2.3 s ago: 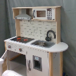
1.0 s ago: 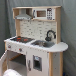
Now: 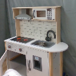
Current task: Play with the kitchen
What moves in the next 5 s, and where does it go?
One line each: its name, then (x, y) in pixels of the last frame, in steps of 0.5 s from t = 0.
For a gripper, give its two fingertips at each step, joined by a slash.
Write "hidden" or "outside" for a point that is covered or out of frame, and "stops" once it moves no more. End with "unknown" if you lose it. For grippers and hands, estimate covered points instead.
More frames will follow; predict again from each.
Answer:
robot gripper: outside outside outside (3, 25)/(0, 25) (5, 24)/(1, 24) (11, 22)/(5, 22) (18, 21)/(12, 20) (24, 20)/(18, 19) (29, 18)/(23, 18) (33, 17)/(27, 17) (35, 16)/(29, 16)

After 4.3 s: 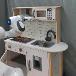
white toy microwave door: (44, 14) (44, 14) (44, 14) (44, 14) (43, 14) (43, 14) (43, 14) (42, 14) (42, 14) stops
robot gripper: (33, 18)/(26, 17) (34, 17)/(28, 16) (36, 16)/(30, 16) (36, 16)/(32, 16) (35, 16)/(32, 16) (34, 16)/(32, 16) (33, 16)/(32, 16) (32, 16)/(31, 16) (32, 16)/(31, 16) (31, 17)/(30, 17) (31, 17)/(30, 17)

